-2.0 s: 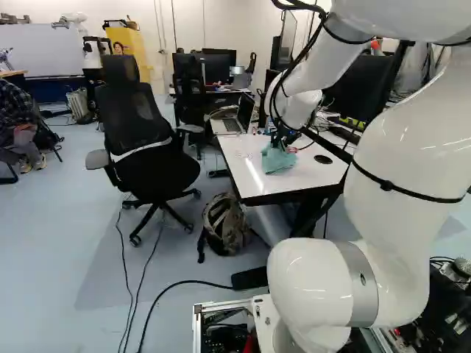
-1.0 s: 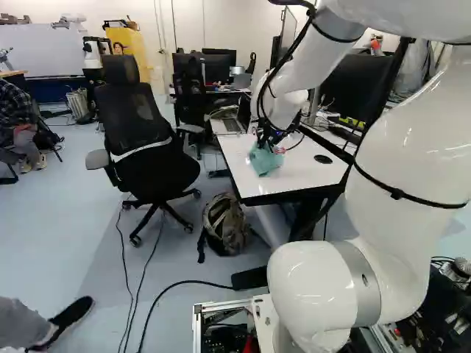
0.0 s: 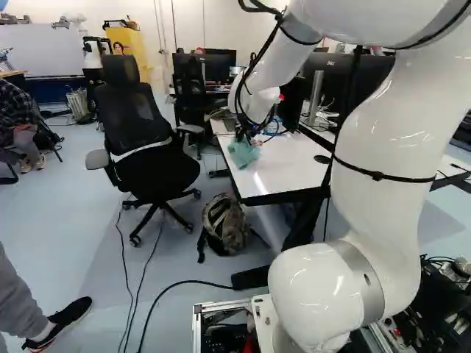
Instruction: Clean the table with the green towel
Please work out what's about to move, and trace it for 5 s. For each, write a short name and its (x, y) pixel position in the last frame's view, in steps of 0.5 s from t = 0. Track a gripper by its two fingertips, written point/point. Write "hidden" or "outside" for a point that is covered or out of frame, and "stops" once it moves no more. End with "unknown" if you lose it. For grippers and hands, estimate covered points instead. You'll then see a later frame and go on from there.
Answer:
robot's right gripper: (238, 142)/(243, 142) (233, 140)/(237, 140) (235, 145)/(240, 145) (235, 149)/(239, 149) (235, 150)/(240, 149) (236, 153)/(240, 152) (235, 151)/(239, 151) (241, 150)/(245, 149) (248, 152)/(252, 152) (245, 156)/(249, 156) (236, 155)/(241, 154)

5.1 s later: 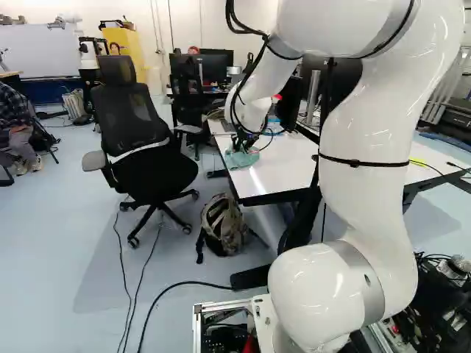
green towel: (241, 158) (242, 152) (249, 152) (252, 156) (251, 159) (252, 162) (252, 169) (252, 170) (251, 163) (249, 154) (248, 147)
robot's right gripper: (236, 154)/(240, 153) (237, 149)/(241, 149) (247, 150)/(251, 150) (249, 154)/(253, 154) (246, 152)/(251, 152) (248, 153)/(252, 153) (246, 158)/(252, 158) (246, 158)/(251, 157) (245, 154)/(250, 154) (243, 143)/(248, 143) (243, 135)/(248, 135)

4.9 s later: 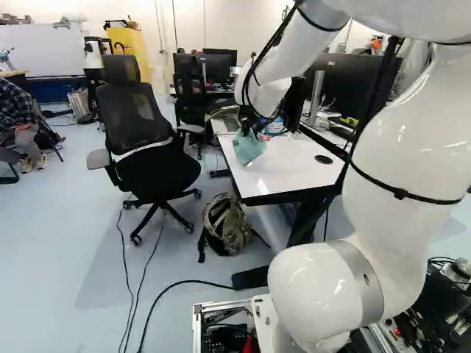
green towel: (248, 147) (246, 148) (246, 150) (246, 153) (247, 155) (247, 156) (247, 157) (247, 157) (240, 154) (242, 152) (249, 153)
robot's right gripper: (244, 136)/(249, 136) (242, 136)/(246, 136) (241, 142)/(246, 142) (241, 146)/(245, 146) (241, 147)/(245, 147) (242, 152)/(246, 152) (242, 152)/(246, 152) (241, 153)/(245, 153) (234, 150)/(238, 150) (237, 147)/(241, 147) (246, 147)/(250, 147)

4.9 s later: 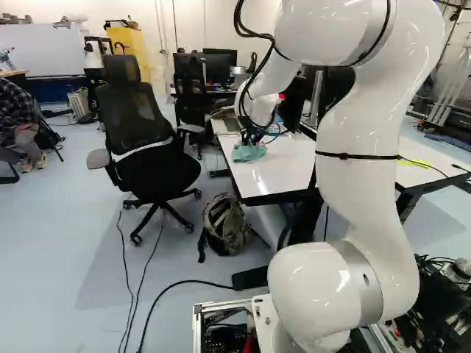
green towel: (249, 152) (248, 156) (247, 160) (244, 161) (242, 156) (247, 153) (250, 155) (250, 158) (246, 160) (248, 163) (250, 167)
robot's right gripper: (245, 147)/(249, 147) (249, 151)/(253, 151) (247, 155)/(251, 155) (238, 155)/(242, 155) (235, 150)/(240, 150) (242, 148)/(246, 148) (249, 150)/(253, 150) (245, 154)/(249, 154) (240, 154)/(244, 154) (242, 155)/(246, 155) (245, 158)/(250, 158)

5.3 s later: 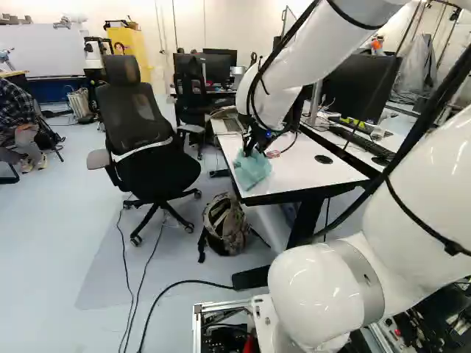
green towel: (252, 168) (255, 165) (262, 163) (273, 160) (284, 159) (294, 158) (305, 157) (315, 156) (321, 154) (323, 155) (322, 158)
robot's right gripper: (246, 157)/(251, 157) (246, 154)/(252, 153) (257, 152)/(262, 152) (268, 149)/(274, 150) (279, 148)/(284, 149) (289, 147)/(295, 148) (300, 146)/(305, 147) (310, 145)/(315, 146) (318, 143)/(324, 145) (315, 143)/(327, 145) (307, 138)/(338, 145)

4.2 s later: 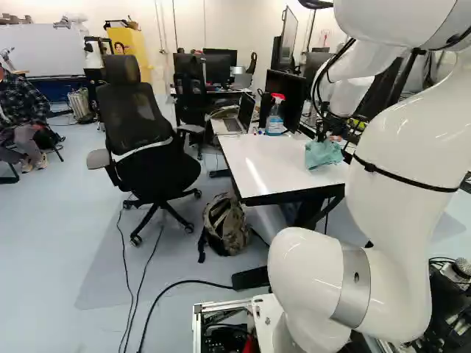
robot's right gripper: (318, 143)/(324, 145) (311, 141)/(333, 145) (307, 138)/(338, 145) (307, 139)/(338, 145) (302, 139)/(333, 145) (293, 141)/(323, 146) (280, 143)/(310, 147) (265, 148)/(295, 150) (253, 153)/(284, 154) (246, 158)/(278, 157) (243, 160)/(275, 159)

